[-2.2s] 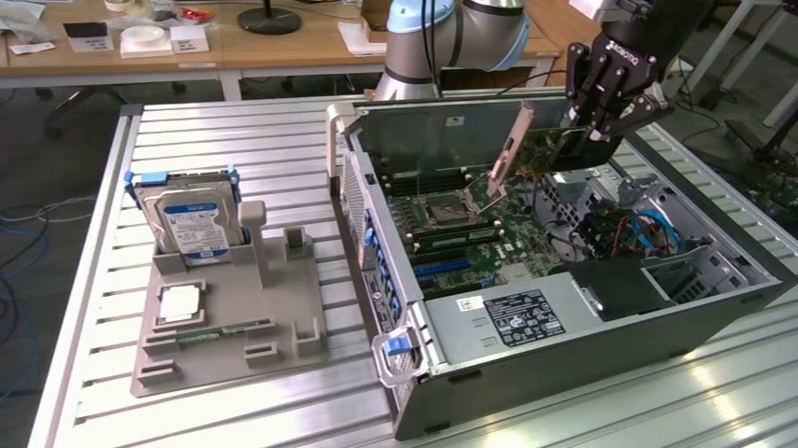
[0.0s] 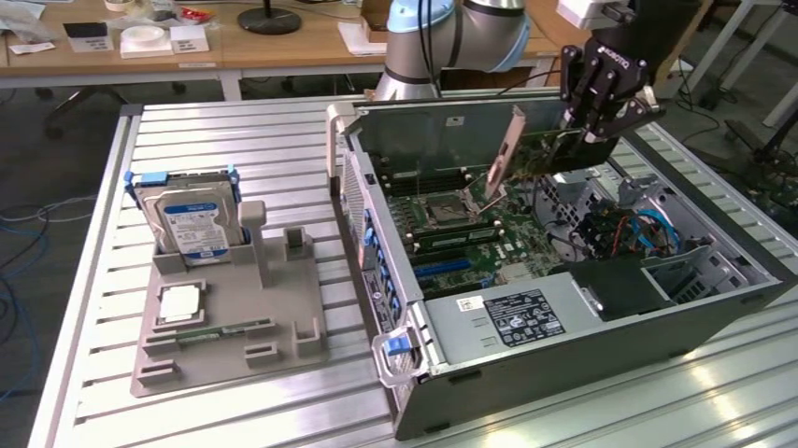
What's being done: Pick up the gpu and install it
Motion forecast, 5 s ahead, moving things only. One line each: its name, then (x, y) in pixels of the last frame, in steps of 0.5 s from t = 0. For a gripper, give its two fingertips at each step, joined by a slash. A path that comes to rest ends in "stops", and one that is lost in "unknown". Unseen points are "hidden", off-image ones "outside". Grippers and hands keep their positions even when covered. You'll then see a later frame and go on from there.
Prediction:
graphics card with metal bracket: (550, 153) (547, 154) (545, 154) (544, 154) (542, 155) (539, 156) (536, 157) (533, 158) (528, 159) (522, 160) (518, 162)
robot gripper: (576, 151)/(570, 142) (573, 151)/(568, 143) (571, 152)/(566, 143) (570, 153)/(565, 144) (568, 154)/(563, 145) (565, 154)/(560, 146) (562, 155)/(557, 147) (558, 156)/(554, 148) (553, 157)/(549, 149) (547, 159)/(543, 150) (543, 161)/(539, 152)

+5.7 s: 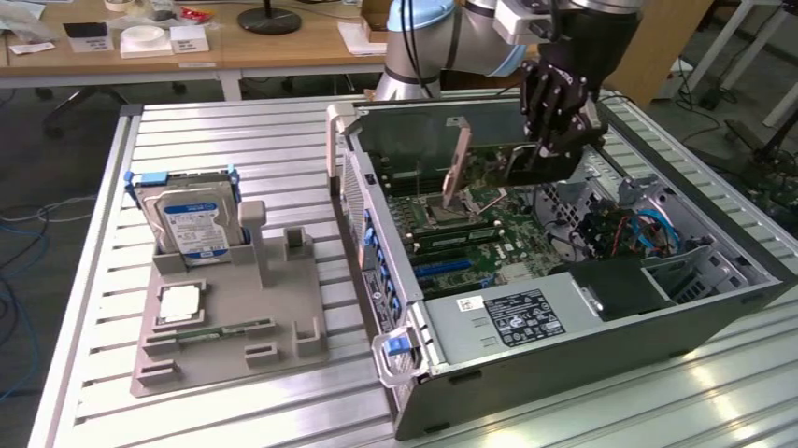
graphics card with metal bracket: (511, 164) (510, 165) (508, 165) (507, 165) (506, 166) (506, 167) (505, 168) (504, 169) (500, 175) stops
robot gripper: (535, 164)/(531, 156) (533, 165)/(530, 156) (532, 166)/(528, 157) (531, 166)/(527, 158) (530, 167)/(526, 158) (529, 167)/(526, 159) (529, 168)/(525, 159) (527, 169)/(524, 161) (524, 174)/(520, 165) stops

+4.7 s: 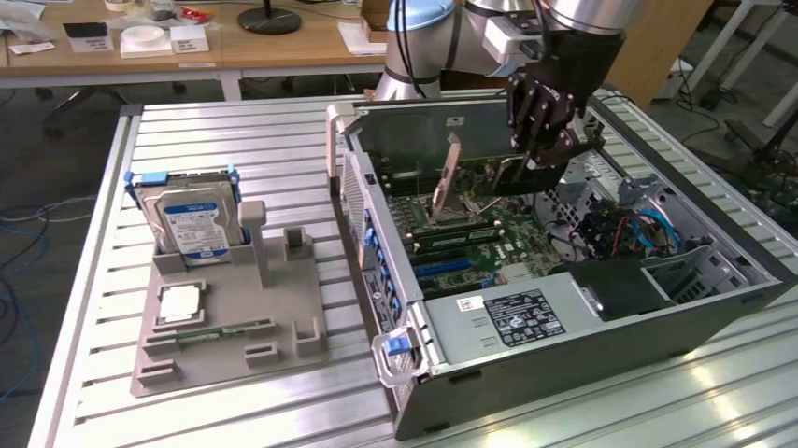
graphics card with metal bracket: (499, 177) (495, 180) (493, 182) (492, 182) (490, 185) (488, 187) (487, 188) (485, 191) (483, 195) stops
robot gripper: (522, 177)/(519, 168) (519, 179)/(515, 171) (516, 182)/(512, 173) (516, 182)/(512, 174) (513, 186)/(510, 178) (512, 188)/(508, 179) (511, 189)/(507, 180) (509, 192)/(505, 183) (507, 197)/(503, 188) (505, 200)/(501, 192) (503, 202)/(499, 194)

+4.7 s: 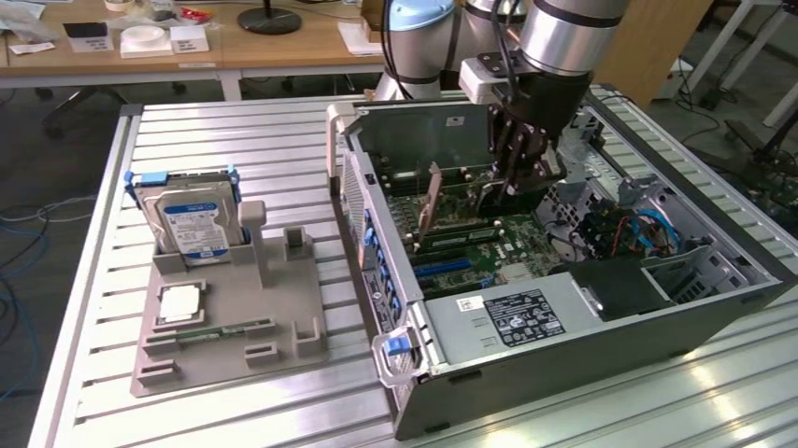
graphics card with metal bracket: (481, 199) (480, 202) (477, 206) (475, 210) (474, 216) (473, 218) (470, 221) (469, 224) (466, 226) (464, 229) (462, 231)
robot gripper: (504, 200)/(500, 192) (502, 204)/(498, 195) (500, 209)/(496, 200) (497, 214)/(494, 205) (496, 218)/(492, 210) (494, 221)/(490, 212) (492, 223)/(488, 214) (490, 227)/(486, 218) (487, 229)/(483, 220) (484, 231)/(480, 223) (481, 233)/(478, 224)

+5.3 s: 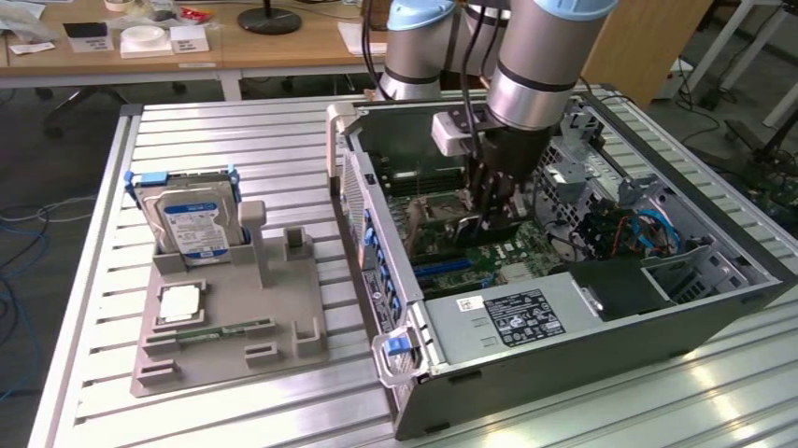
graphics card with metal bracket: (460, 233) (458, 235) (457, 237) (456, 238) (455, 239) (453, 241) (451, 243) (449, 245) (447, 245) stops
robot gripper: (480, 234)/(476, 225) (478, 237)/(475, 228) (477, 238)/(473, 229) (476, 239)/(473, 230) (475, 241)/(471, 232) (473, 242)/(469, 234) (471, 244)/(467, 236) (469, 246)/(465, 237) (467, 247)/(463, 238) stops

